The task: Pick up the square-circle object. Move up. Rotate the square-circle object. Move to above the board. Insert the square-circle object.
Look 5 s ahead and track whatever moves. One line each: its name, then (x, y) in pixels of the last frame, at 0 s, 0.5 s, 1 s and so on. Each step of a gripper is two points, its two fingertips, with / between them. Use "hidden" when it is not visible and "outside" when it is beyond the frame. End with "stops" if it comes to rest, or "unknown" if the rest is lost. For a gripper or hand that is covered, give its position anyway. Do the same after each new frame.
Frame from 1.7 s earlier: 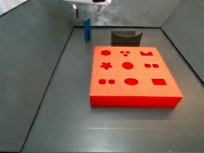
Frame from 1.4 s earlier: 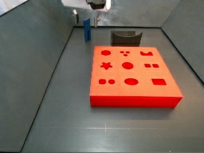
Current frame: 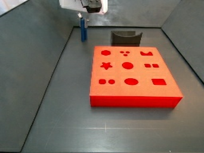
blue two-pronged square-circle peg: (84, 29) (83, 21) (85, 13) (88, 4) (88, 1) (88, 1) (88, 7) (88, 15) (89, 24) (89, 33) (90, 35)
gripper: (88, 28)/(81, 27) (88, 20)/(81, 19) (91, 11)/(83, 10) outside outside outside outside (94, 11)/(85, 11) (95, 25)/(86, 24) (95, 32)/(86, 32) (101, 31)/(81, 31)

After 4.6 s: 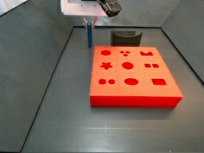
blue two-pronged square-circle peg: (90, 35) (90, 35) (90, 35) (90, 35) (90, 35) (90, 35) (90, 35) (90, 35) (90, 35) (90, 33) (90, 20)
gripper: (95, 32)/(86, 32) (101, 29)/(81, 29) (100, 15)/(79, 15) (99, 17)/(80, 15) (97, 18)/(82, 14) (94, 19)/(85, 13) (91, 20)/(88, 13) (89, 21)/(90, 14) (89, 34)/(90, 26) (90, 35)/(91, 32) (91, 21)/(91, 18)

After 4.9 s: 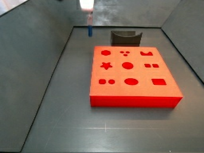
blue two-pronged square-circle peg: (90, 23) (90, 9) (91, 1) hidden hidden hidden hidden hidden hidden (119, 19) (117, 44)
gripper: (91, 25)/(91, 22) (91, 8)/(91, 5) outside outside outside outside outside outside outside (129, 22)/(112, 22) (127, 48)/(111, 49)

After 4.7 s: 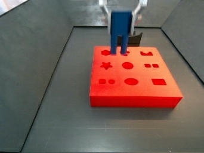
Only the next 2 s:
blue two-pronged square-circle peg: (120, 29) (115, 54) (111, 60) (109, 62) (108, 65)
gripper: (129, 34)/(113, 34) (123, 58)/(108, 58) (119, 64)/(104, 64) (112, 67)/(97, 67) (114, 67)/(99, 68)

